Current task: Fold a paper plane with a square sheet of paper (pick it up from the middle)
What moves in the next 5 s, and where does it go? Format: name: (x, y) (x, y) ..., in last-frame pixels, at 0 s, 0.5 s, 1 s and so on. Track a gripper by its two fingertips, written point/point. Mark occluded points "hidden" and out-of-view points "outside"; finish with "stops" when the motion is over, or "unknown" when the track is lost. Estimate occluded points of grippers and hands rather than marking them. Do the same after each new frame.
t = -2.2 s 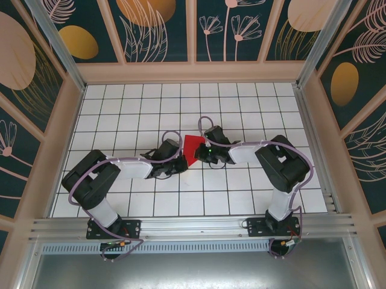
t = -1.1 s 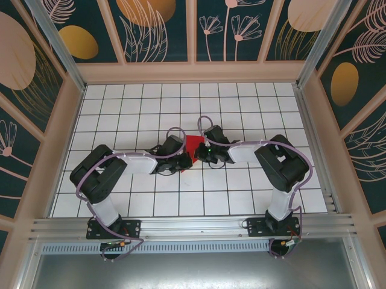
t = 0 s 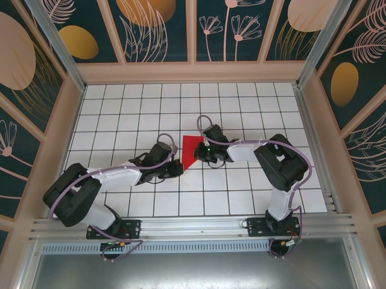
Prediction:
robot's left gripper: (182, 170)/(182, 170) (186, 164)/(187, 164) (186, 169)/(186, 169) (186, 169)/(186, 169) (186, 169)/(186, 168) (189, 155)/(192, 155) (190, 157)/(190, 157) stops
robot's right gripper: (196, 156)/(196, 156) (197, 158)/(197, 158) (199, 160)/(199, 160) (194, 161)/(194, 161) (212, 157)/(212, 157) (210, 150)/(217, 155) (208, 154)/(216, 161) (205, 153)/(212, 160) (202, 155)/(208, 161) (201, 154)/(207, 160) (198, 153)/(203, 158)

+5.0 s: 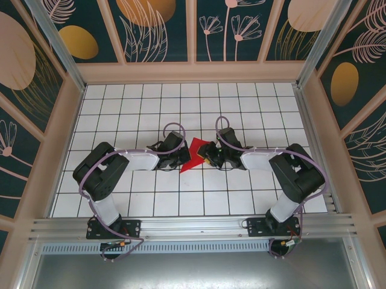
red folded paper: (197, 153) (197, 152) (204, 149) (207, 152) (207, 152) (208, 154) (209, 154) (209, 154) (210, 154) (212, 155) (212, 157)
robot's left gripper: (188, 157)/(188, 157) (188, 151)/(190, 150) (176, 143)/(190, 142) (176, 147)/(192, 152) (185, 149)/(199, 160) (195, 152)/(204, 165) (200, 154)/(204, 161) (202, 154)/(206, 161) (204, 157)/(206, 159) (206, 160)/(207, 160) (207, 159)/(208, 160)
robot's right gripper: (198, 153)/(203, 158) (198, 155)/(199, 156) (206, 149)/(206, 149) (208, 151)/(208, 152) (210, 153)/(210, 153) (211, 156)/(212, 156) (212, 155)/(212, 155) (211, 156)/(211, 156) (209, 151)/(213, 157) (218, 140)/(225, 149) (217, 148)/(223, 153)

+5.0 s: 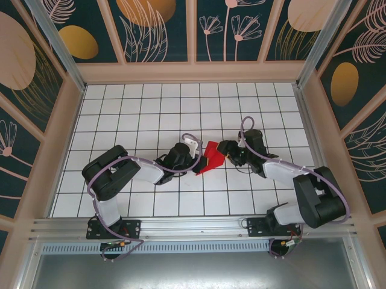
robot's right gripper: (218, 148)/(224, 153) (214, 152)/(220, 156) (212, 152)/(218, 157) (210, 152)/(216, 156) (209, 151)/(216, 155) (207, 149)/(216, 155) (207, 149)/(216, 155) (208, 150)/(216, 155) (209, 151)/(216, 155) (208, 151)/(215, 155) (206, 150)/(214, 154)

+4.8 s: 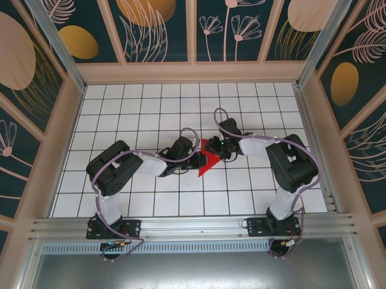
robot's right gripper: (207, 151)/(214, 154) (205, 150)/(214, 154) (205, 150)/(214, 154) (207, 146)/(216, 151) (212, 148)/(212, 148) (206, 154)/(207, 154) (207, 154)/(207, 154) (215, 151)/(215, 151) (207, 151)/(207, 151) (211, 149)/(211, 149) (217, 136)/(217, 136)

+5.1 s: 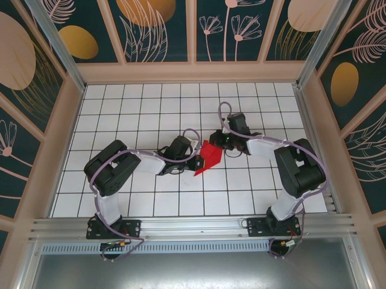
robot's left gripper: (203, 164)/(204, 164) (203, 164)/(204, 164) (203, 164)/(204, 164) (203, 164)/(203, 164) (202, 164)/(202, 164) (205, 156)/(205, 155) (203, 166)/(203, 166) (201, 169)/(201, 168) (196, 174)/(197, 174) (196, 169)/(196, 169) (203, 161)/(203, 161)
robot's right gripper: (210, 140)/(210, 140) (210, 149)/(210, 149) (225, 138)/(225, 138) (208, 150)/(208, 150) (206, 152)/(206, 153) stops

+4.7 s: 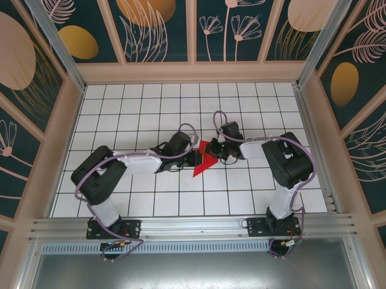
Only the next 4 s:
robot's left gripper: (201, 159)/(202, 159) (202, 162)/(202, 162) (194, 176)/(194, 176) (195, 168)/(195, 168) stops
robot's right gripper: (205, 152)/(206, 152) (205, 152)/(206, 152) (205, 152)/(205, 152) (205, 152)/(205, 152) (205, 152)/(205, 152) (205, 149)/(206, 149) (199, 158)/(200, 158) (198, 163)/(198, 163) (210, 151)/(210, 152)

